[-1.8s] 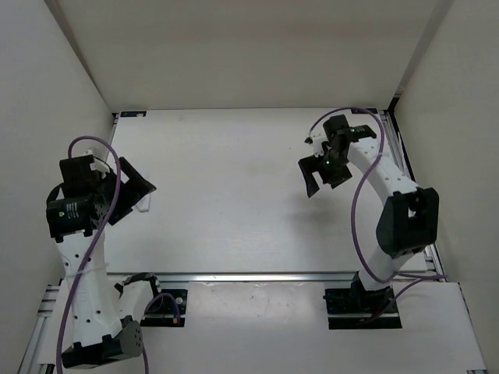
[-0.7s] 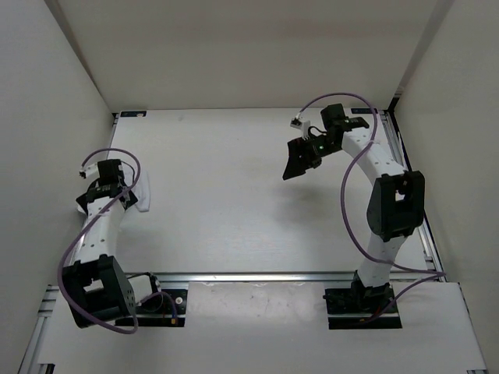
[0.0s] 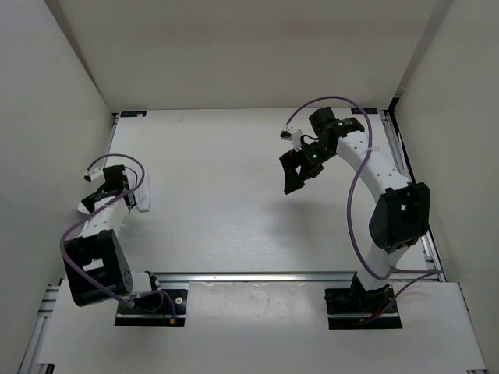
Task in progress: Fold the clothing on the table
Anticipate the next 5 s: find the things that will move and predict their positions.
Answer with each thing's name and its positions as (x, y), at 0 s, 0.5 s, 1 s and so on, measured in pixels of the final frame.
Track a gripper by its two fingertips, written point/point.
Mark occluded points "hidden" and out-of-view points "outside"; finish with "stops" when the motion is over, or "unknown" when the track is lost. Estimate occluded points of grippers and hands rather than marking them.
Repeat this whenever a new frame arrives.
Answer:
white cloth garment: (126, 193) (126, 193) (126, 193) (142, 186) (197, 182) (255, 178) (292, 175) (292, 175) (292, 175) (289, 175) (282, 179)
robot's left gripper: (99, 222)/(119, 208) (95, 203)/(117, 190) (110, 200)/(110, 200) (130, 162)/(130, 162) (257, 135)/(278, 143) (192, 126)/(218, 125) (199, 152)/(224, 152) (195, 159)/(221, 157) (191, 166)/(216, 163) (186, 170)/(212, 165) (175, 176)/(200, 170)
robot's right gripper: (285, 192)/(299, 181) (289, 186)/(304, 177) (295, 183)/(310, 175) (297, 179)/(313, 172) (306, 184)/(321, 178) (319, 187)/(337, 184) (303, 176)/(318, 173) (299, 155)/(313, 152) (295, 160)/(307, 156) (298, 165)/(299, 165) (273, 181)/(275, 176)

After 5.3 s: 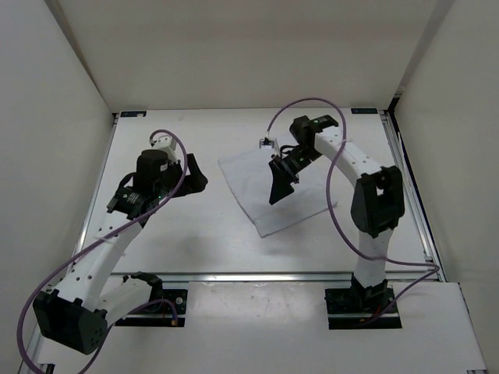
white cloth garment: (276, 183) (276, 183) (276, 183) (276, 183) (276, 183) (276, 183) (276, 183) (275, 183) (272, 185) (268, 189) (264, 193)
robot's left gripper: (182, 184)/(206, 179) (226, 199)/(246, 194) (242, 230)/(259, 223) (259, 228)/(273, 220) (265, 237)/(278, 230) (265, 238)/(279, 230) (258, 236)/(271, 230) (267, 233)/(267, 233) (255, 231)/(255, 231) (243, 236)/(243, 236) (239, 236)/(239, 236)
robot's right gripper: (269, 202)/(272, 194) (316, 190)/(327, 189) (323, 202)/(335, 201) (329, 200)/(339, 200) (329, 197)/(335, 197) (329, 205)/(335, 205) (331, 205)/(336, 205) (333, 206)/(335, 206) (334, 207)/(334, 207) (328, 211)/(333, 212) (320, 224)/(324, 225)

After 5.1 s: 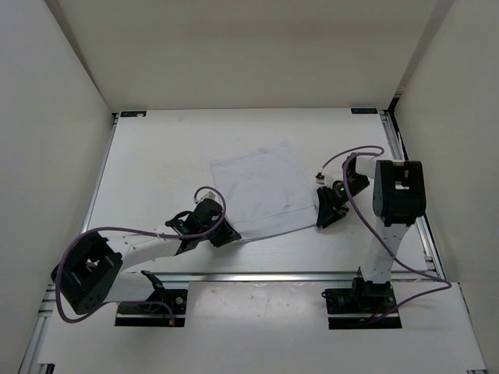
white cloth garment: (263, 193) (262, 193) (261, 193) (260, 194) (253, 187) (250, 181) (249, 180) (249, 178) stops
robot's left gripper: (239, 236)/(239, 236) (237, 234)/(237, 234) (233, 235)/(233, 235) (229, 230)/(229, 230) (217, 220)/(217, 220) (211, 203)/(211, 203) (207, 183)/(207, 183) (208, 175)/(213, 169) (209, 155)/(225, 142) (229, 189)/(248, 181) (233, 176)/(251, 170)
robot's right gripper: (318, 225)/(323, 226) (314, 216)/(317, 217) (314, 224)/(314, 224) (317, 223)/(317, 223) (309, 185)/(309, 185) (299, 171)/(299, 171) (295, 161)/(295, 161) (289, 141)/(302, 142) (296, 148)/(309, 148) (286, 173)/(299, 177) (285, 175)/(298, 181)

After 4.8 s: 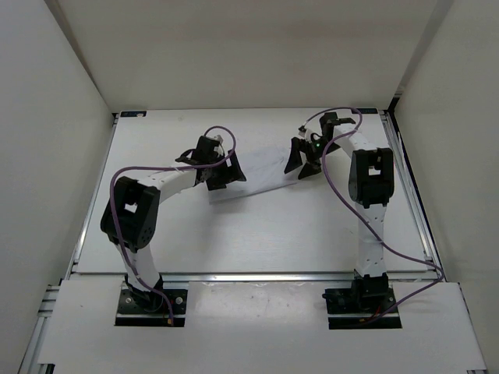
white cloth garment: (249, 175) (249, 175) (251, 176) (257, 180) (259, 183) (260, 184) (262, 187) (261, 195) (257, 202) (259, 199) (259, 198)
robot's left gripper: (226, 186)/(245, 179) (236, 182)/(254, 177) (241, 183)/(258, 178) (252, 185)/(252, 185) (264, 173)/(264, 173) (263, 192)/(263, 192) (264, 197)/(264, 197) (272, 209)/(272, 209) (237, 199)/(237, 199) (220, 207)/(220, 207) (257, 184)/(257, 184)
robot's right gripper: (285, 173)/(298, 178) (282, 171)/(295, 177) (284, 176)/(284, 176) (292, 176)/(292, 176) (291, 187)/(291, 187) (295, 185)/(295, 185) (296, 185)/(296, 185) (265, 191)/(265, 191) (258, 198)/(258, 198) (246, 195)/(257, 184) (269, 198)/(269, 198)

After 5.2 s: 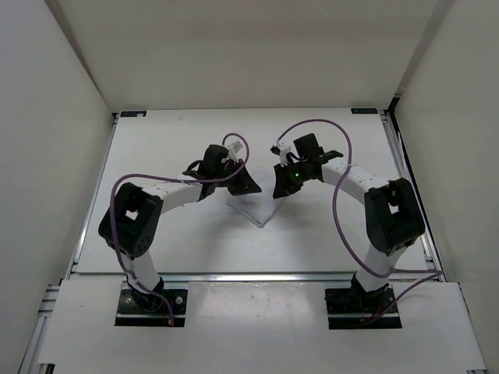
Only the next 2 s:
robot's left gripper: (260, 190)/(260, 190) (225, 199)/(225, 199) (242, 173)/(242, 173) (235, 185)/(235, 185) (175, 175)/(198, 170)
robot's right gripper: (273, 197)/(273, 197) (278, 202)/(278, 202) (273, 184)/(273, 184) (268, 176)/(280, 175) (271, 180)/(283, 177)

